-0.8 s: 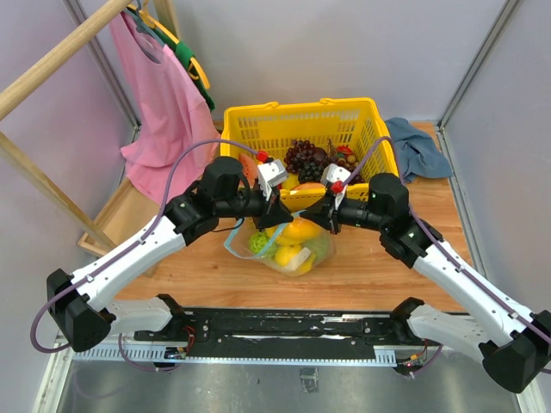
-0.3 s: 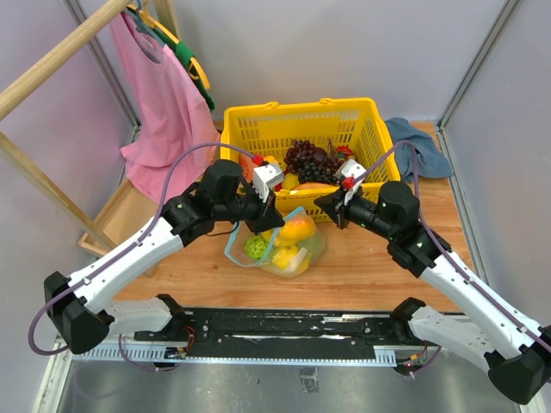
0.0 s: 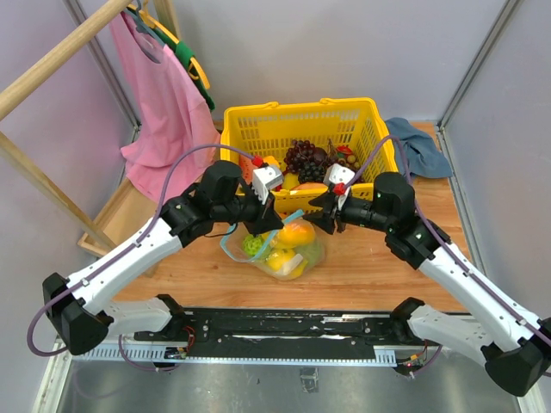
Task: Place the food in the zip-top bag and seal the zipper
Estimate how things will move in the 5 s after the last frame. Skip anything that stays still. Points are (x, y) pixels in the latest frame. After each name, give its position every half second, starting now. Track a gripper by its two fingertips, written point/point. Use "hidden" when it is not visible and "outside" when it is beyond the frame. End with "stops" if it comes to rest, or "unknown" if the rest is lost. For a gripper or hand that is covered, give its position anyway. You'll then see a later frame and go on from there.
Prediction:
clear zip-top bag of fruit with blue zipper: (278, 245) (278, 247) (279, 248) (283, 246) (286, 240) (278, 244) (276, 244) (278, 246) (279, 249) (287, 248) (298, 240)
robot's left gripper: (283, 224)/(283, 225) (290, 228)/(290, 228) (290, 225)/(290, 225) (285, 225)/(286, 225) (274, 227)/(275, 227) (257, 235)/(258, 236) (261, 233)/(262, 234) (271, 233)/(271, 233) (275, 235)/(275, 235) (274, 228)/(274, 229) (267, 225)/(268, 225)
robot's right gripper: (302, 216)/(307, 204) (292, 228)/(293, 218) (298, 221)/(298, 221) (315, 212)/(315, 211) (333, 204)/(333, 203) (352, 197)/(352, 197) (306, 223)/(312, 204) (289, 234)/(290, 214) (282, 233)/(282, 224) (290, 223)/(291, 222) (316, 212)/(316, 211)

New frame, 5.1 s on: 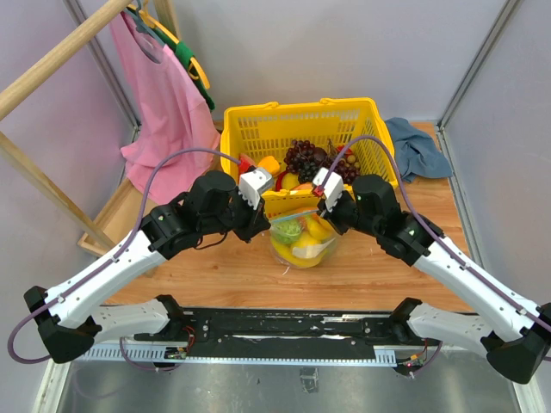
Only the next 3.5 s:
clear zip-top bag of fruit with blue zipper: (301, 237) (328, 230) (377, 227) (381, 239) (369, 247) stops
robot's left gripper: (268, 223)/(269, 224) (252, 212)/(266, 223) (212, 187)/(241, 192) (185, 193)/(215, 188) (171, 200)/(200, 196) (167, 210)/(194, 206) (167, 217)/(194, 214) (168, 217)/(195, 213)
robot's right gripper: (320, 210)/(320, 210) (348, 206)/(348, 205) (417, 204)/(418, 204) (387, 223)/(388, 223) (338, 243)/(350, 235) (358, 228)/(390, 213) (401, 222)/(440, 220) (404, 223)/(443, 223)

